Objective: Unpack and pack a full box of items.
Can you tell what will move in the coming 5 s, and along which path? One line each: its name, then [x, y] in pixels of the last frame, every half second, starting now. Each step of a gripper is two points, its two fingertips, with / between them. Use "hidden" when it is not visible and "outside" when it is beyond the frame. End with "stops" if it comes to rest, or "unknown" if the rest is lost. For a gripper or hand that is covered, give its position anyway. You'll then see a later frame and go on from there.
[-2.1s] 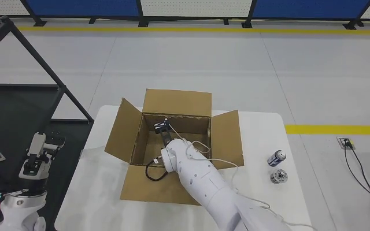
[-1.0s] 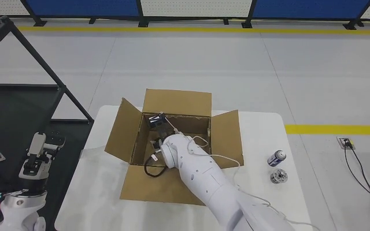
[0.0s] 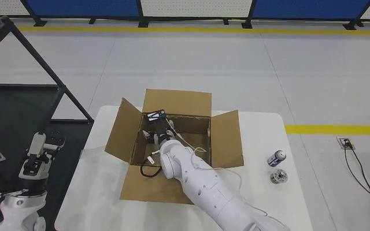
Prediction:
round metal part with holes: [279, 176] [279, 176] [279, 176] [279, 176] [279, 176] [279, 176] [279, 169] [280, 157] [282, 145] [231, 137] [180, 129]
robot's right gripper: [142, 132]/[172, 123] [146, 135]/[179, 125] [150, 138]/[183, 128] [167, 137]/[206, 121] [258, 150]/[305, 151] [268, 167]/[306, 173] [265, 172]/[299, 176] [274, 165]/[290, 167] [272, 140]/[292, 141] [206, 133]/[225, 126] [167, 134]/[181, 125]

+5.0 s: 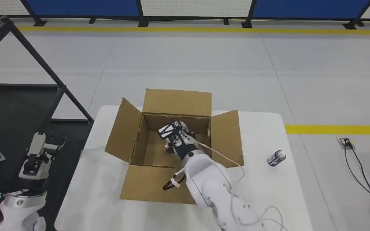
round metal part with holes: [180, 129] [181, 131] [183, 135] hidden hidden hidden hidden [181, 141] stops
robot's right gripper: [167, 134]/[181, 125] [170, 132]/[183, 125] [172, 134]/[185, 129] [176, 135]/[188, 130] [174, 137]/[191, 131] [166, 138]/[194, 128] [158, 131]/[187, 121] [178, 129]/[214, 121] [261, 135]/[299, 148] [262, 151]/[295, 163] [266, 150]/[288, 159]

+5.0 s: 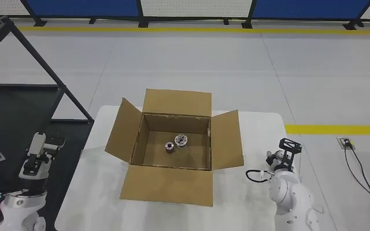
dark blue spray can: [276, 158] [274, 146] [246, 128] [191, 133] hidden hidden hidden hidden [182, 150] stops
robot's left gripper: [55, 132]/[39, 134] [55, 132]/[39, 134] [55, 132]/[39, 134] [55, 132]/[39, 134] [55, 132]/[39, 134] [55, 132]/[39, 134] [55, 132]/[39, 134] [55, 132]/[39, 134] [55, 132]/[39, 134] [85, 134]/[85, 127] [108, 135]/[114, 132]
robot's right gripper: [266, 150]/[288, 159] [275, 140]/[283, 144] [241, 121]/[251, 122] [178, 134]/[188, 129] [178, 144]/[185, 138] [177, 146]/[184, 141] [173, 149]/[188, 140] [167, 146]/[196, 131] [167, 142]/[200, 128] [174, 138]/[203, 126] [225, 125]/[236, 127]

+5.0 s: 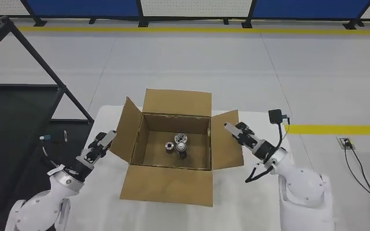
clear tape strip: [97, 150] [102, 150] [105, 148] stops
robot's left gripper: [108, 135]/[114, 132] [125, 138]/[134, 138] [140, 141]/[153, 141] [150, 140]/[165, 138] [153, 141]/[169, 138] [152, 143]/[168, 139] [151, 142]/[168, 138] [151, 139]/[167, 136] [117, 130]/[123, 128] [91, 143]/[96, 140] [100, 152]/[106, 150]
robot's right gripper: [225, 125]/[236, 127] [243, 121]/[250, 128] [226, 132]/[232, 135] [202, 135]/[205, 136] [183, 135]/[192, 137] [176, 140]/[191, 140] [175, 143]/[191, 142] [177, 138]/[190, 137] [195, 124]/[202, 125] [195, 124]/[202, 125] [198, 103]/[209, 110]

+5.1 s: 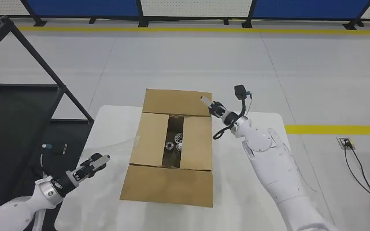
robot's left gripper: [103, 157]/[108, 156] [113, 172]/[121, 177] [122, 182]/[130, 192] [125, 180]/[129, 191] [126, 170]/[127, 181] [125, 149]/[134, 159] [128, 146]/[138, 153] [130, 139]/[146, 144] [136, 134]/[156, 137] [141, 131]/[163, 135] [133, 124]/[154, 125]
robot's right gripper: [201, 97]/[213, 106] [207, 93]/[217, 106] [203, 94]/[210, 106] [206, 91]/[211, 101] [205, 92]/[209, 99] [199, 95]/[206, 101] [193, 100]/[203, 107] [187, 106]/[200, 115] [186, 108]/[198, 123] [187, 114]/[196, 130] [194, 116]/[200, 133]

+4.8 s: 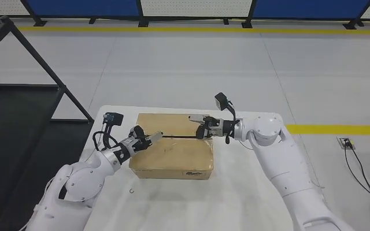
clear tape strip: [105, 148] [105, 148] [105, 148] [105, 148] [105, 148] [105, 148] [105, 148] [102, 146] [95, 140] [93, 137] [98, 134]
robot's left gripper: [141, 130]/[163, 133] [105, 119]/[119, 112] [87, 123]/[97, 112] [96, 136]/[107, 123] [105, 148]/[116, 136] [117, 160]/[117, 141] [123, 154]/[115, 131] [120, 144]/[107, 122] [114, 135]/[99, 113] [116, 133]/[99, 110] [115, 132]/[98, 108]
robot's right gripper: [190, 116]/[198, 132] [195, 121]/[202, 135] [196, 122]/[202, 136] [194, 124]/[201, 137] stops

